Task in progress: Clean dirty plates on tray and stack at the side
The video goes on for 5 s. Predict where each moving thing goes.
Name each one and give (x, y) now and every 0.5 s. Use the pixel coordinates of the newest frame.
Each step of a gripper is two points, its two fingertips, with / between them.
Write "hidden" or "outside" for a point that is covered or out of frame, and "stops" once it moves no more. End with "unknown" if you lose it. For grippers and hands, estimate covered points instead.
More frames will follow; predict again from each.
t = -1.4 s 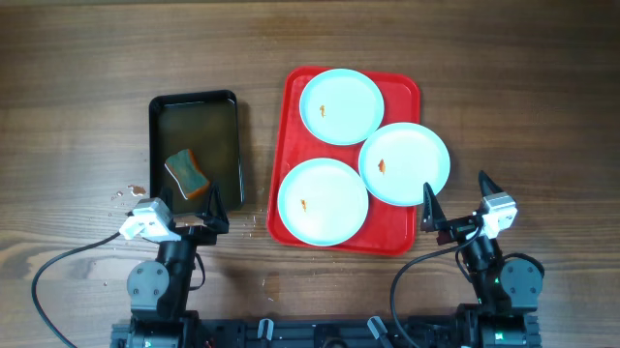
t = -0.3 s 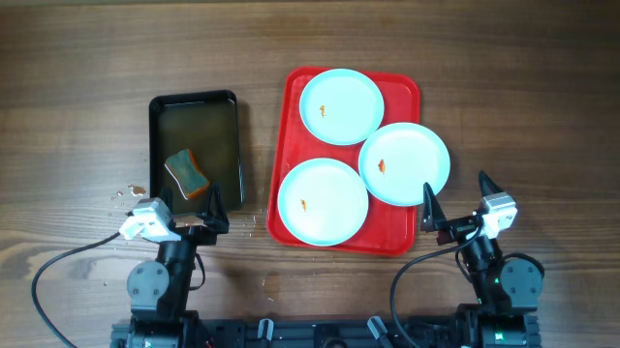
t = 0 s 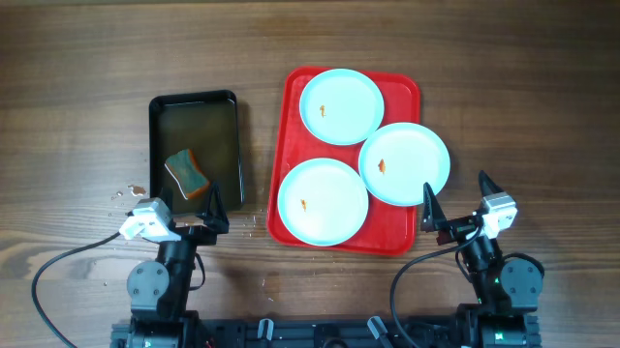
green and orange sponge: (187, 174) (187, 174) (187, 174) (187, 174) (187, 174) (187, 174) (191, 175) (197, 177) (200, 177) (201, 167) (203, 174)
robot's left gripper: (170, 187)/(213, 182) (172, 187)/(215, 182) (205, 179)/(244, 195) (183, 174)/(226, 176) (192, 181)/(234, 176) (206, 203)/(245, 189) (177, 191)/(211, 176) (195, 179)/(195, 179) (180, 174)/(203, 163) (202, 171)/(202, 171) (193, 176)/(212, 172)
robot's right gripper: (427, 184)/(478, 173) (427, 184)/(478, 173) (419, 189)/(452, 177) (419, 207)/(457, 192) (399, 191)/(433, 191) (387, 197)/(421, 201) (350, 210)/(373, 209) (346, 207)/(370, 206) stops

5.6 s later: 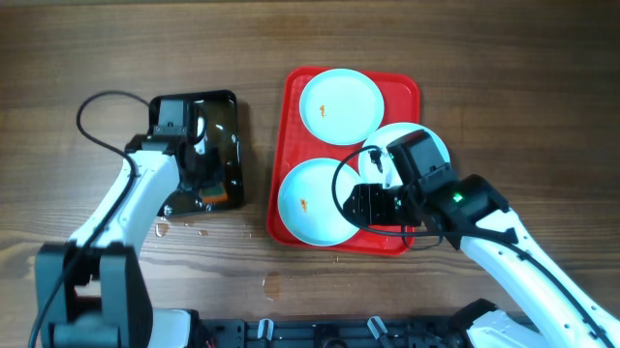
light blue plate: (323, 202) (328, 203) (330, 203) (329, 201) (323, 195) (318, 196) (322, 201) (336, 186) (336, 178) (341, 167) (346, 158)
green and orange sponge: (209, 180) (262, 169) (287, 181) (308, 184) (316, 184) (301, 183) (269, 164) (208, 180) (195, 188) stops
robot's left gripper: (210, 177)/(210, 177) (264, 166)/(264, 166) (284, 177)/(284, 177) (307, 184)/(307, 184) (322, 185)/(322, 185) (284, 180)/(284, 180) (268, 157)/(268, 157) (185, 160)/(185, 160) (178, 182)/(207, 170) (173, 181)/(217, 162) (173, 181)/(217, 162)
robot's right gripper: (346, 207)/(374, 207) (353, 209)/(365, 210) (357, 206)/(368, 207) (368, 204)/(378, 204) (366, 202)/(366, 202) (363, 206)/(364, 206) (363, 211)/(364, 211) (384, 183)/(384, 183) (388, 167)/(388, 166) (385, 159)/(385, 159) (385, 157)/(385, 157)

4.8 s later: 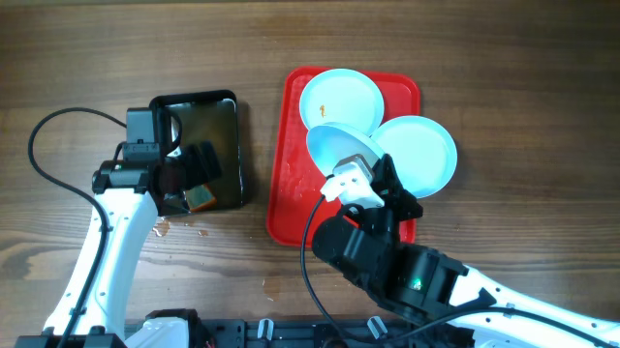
light blue plate: (347, 158) (345, 158) (350, 163) (355, 168) (379, 163) (492, 144) (513, 143) stops
light blue plate: (412, 157) (412, 157) (412, 157) (412, 157) (412, 157) (412, 157) (412, 157) (412, 157) (406, 161) (400, 165) (394, 169)
robot's right gripper: (386, 157)/(386, 157) (384, 157)/(385, 156) (384, 158)/(385, 158) (399, 158)/(399, 158) (417, 153)/(417, 153) (543, 168)/(543, 168) (480, 143)/(496, 156) (452, 147)/(467, 149) (428, 171)/(429, 171) (426, 150)/(437, 152) (420, 171)/(425, 172)

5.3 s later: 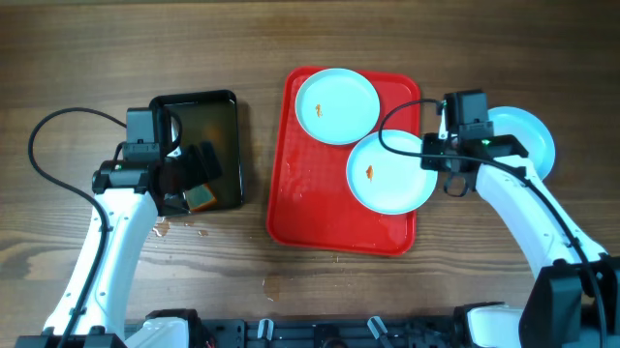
light blue plate: (391, 171) (383, 172) (353, 195) (353, 195) (350, 194) (347, 192) (347, 191) (347, 191) (347, 191) (345, 191) (341, 192)
green and orange sponge: (195, 189) (195, 189) (195, 189) (195, 189) (195, 189) (196, 188) (197, 187) (197, 188) (265, 153) (332, 178) (326, 188)
robot's left gripper: (173, 181)/(217, 162) (173, 181)/(217, 162) (173, 181)/(217, 162) (185, 180)/(227, 162) (190, 177)/(214, 165) (198, 185)/(198, 185) (189, 156)/(189, 156) (196, 185)/(196, 185) (274, 143)/(274, 143) (340, 178)/(341, 178) (325, 189)/(325, 189)
robot's right gripper: (431, 150)/(446, 151) (426, 172)/(426, 172) (391, 181)/(401, 180) (389, 192)/(397, 191) (389, 190)/(389, 190) (388, 191)/(388, 191) (387, 191)/(388, 191) stops

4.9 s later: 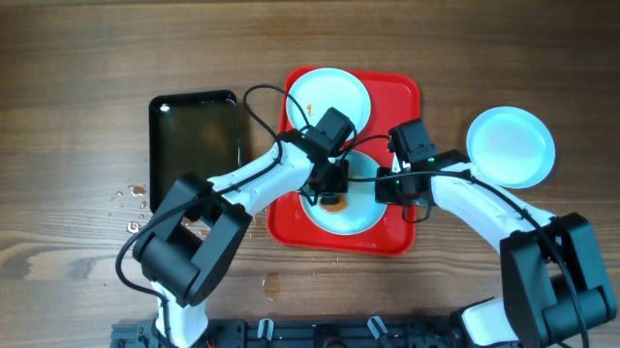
light blue plate: (344, 191) (335, 195) (341, 196) (346, 188) (352, 172) (357, 157) (356, 156) (360, 144) (371, 148) (381, 152) (404, 154)
green and orange sponge: (332, 189) (293, 182) (229, 162) (201, 162) (197, 174) (194, 186) stops
robot's left gripper: (333, 189)/(333, 189) (293, 184)/(294, 184) (234, 153)/(234, 153) (183, 176)/(183, 176) (171, 182)/(199, 169) (164, 186)/(207, 165) stops
robot's right gripper: (385, 194)/(386, 194) (377, 199)/(377, 199) (382, 197)/(382, 197) (399, 167)/(399, 166) (400, 154)/(400, 153) (393, 156)/(393, 156) (391, 154)/(391, 154) (390, 140)/(390, 140) (391, 138)/(391, 138) (386, 149)/(386, 149) (477, 149)/(478, 149)

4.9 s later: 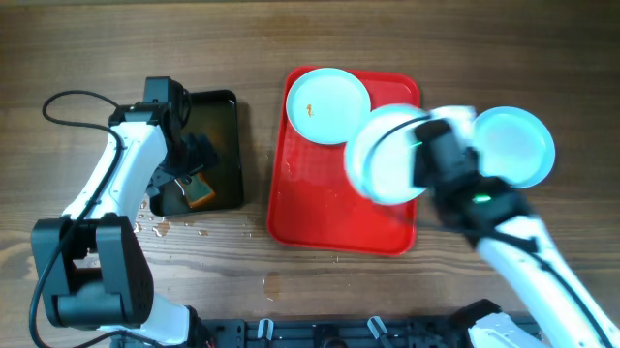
light blue plate: (389, 155) (463, 149) (512, 146) stops
light blue plate: (328, 105) (328, 105) (328, 105) (328, 106) (344, 124) (360, 145) (360, 151) (357, 176) (353, 179) stops
robot's left gripper: (164, 186)/(207, 165) (164, 186)/(207, 165) (164, 186)/(207, 165) (164, 186)/(207, 165) (164, 186)/(207, 165) (164, 186)/(207, 165) (164, 186)/(207, 165) (187, 195)/(227, 171) (186, 187)/(204, 177) (196, 184)/(196, 184) (200, 187)/(200, 187)
robot's right gripper: (443, 150)/(444, 150) (556, 177)/(557, 178) (474, 123)/(486, 132) (354, 113)/(366, 111) (360, 144)/(361, 144) (388, 152)/(400, 153) (399, 149)/(408, 150) (398, 187)/(398, 187) (394, 181)/(394, 181) stops

